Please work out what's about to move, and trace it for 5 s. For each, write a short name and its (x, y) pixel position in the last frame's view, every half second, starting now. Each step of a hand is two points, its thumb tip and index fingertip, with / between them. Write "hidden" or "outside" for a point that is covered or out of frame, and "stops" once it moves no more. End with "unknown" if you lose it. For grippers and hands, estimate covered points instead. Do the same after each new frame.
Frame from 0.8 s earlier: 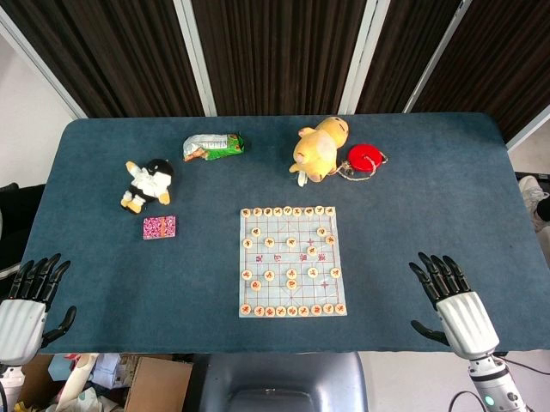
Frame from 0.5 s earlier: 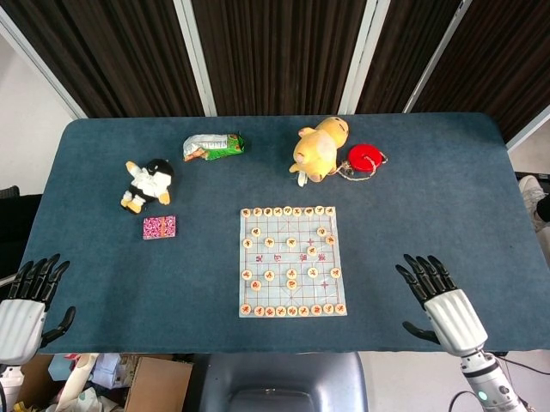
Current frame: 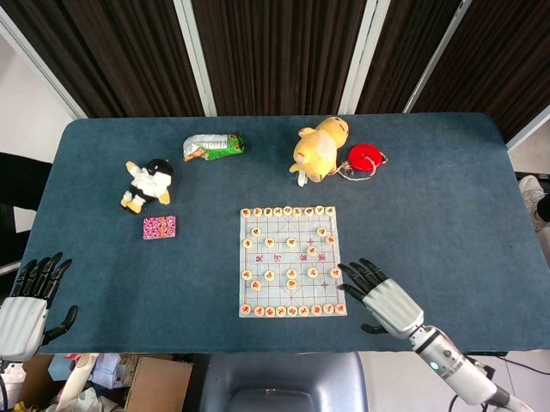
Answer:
round cream xiangqi piece with red character: (328, 309) (328, 309) (328, 309) (329, 309) (330, 310) (329, 298) (321, 288) (313, 283) stops
right robot hand: (362, 327)/(339, 287) (336, 316)/(322, 297) (337, 318)/(324, 301) (335, 318)/(324, 303) (332, 317)/(325, 306) (330, 305)/(324, 293) (322, 295)/(317, 283) (314, 289)/(309, 278) (313, 290)/(308, 279) (314, 291)/(308, 278) (317, 290)/(304, 270)

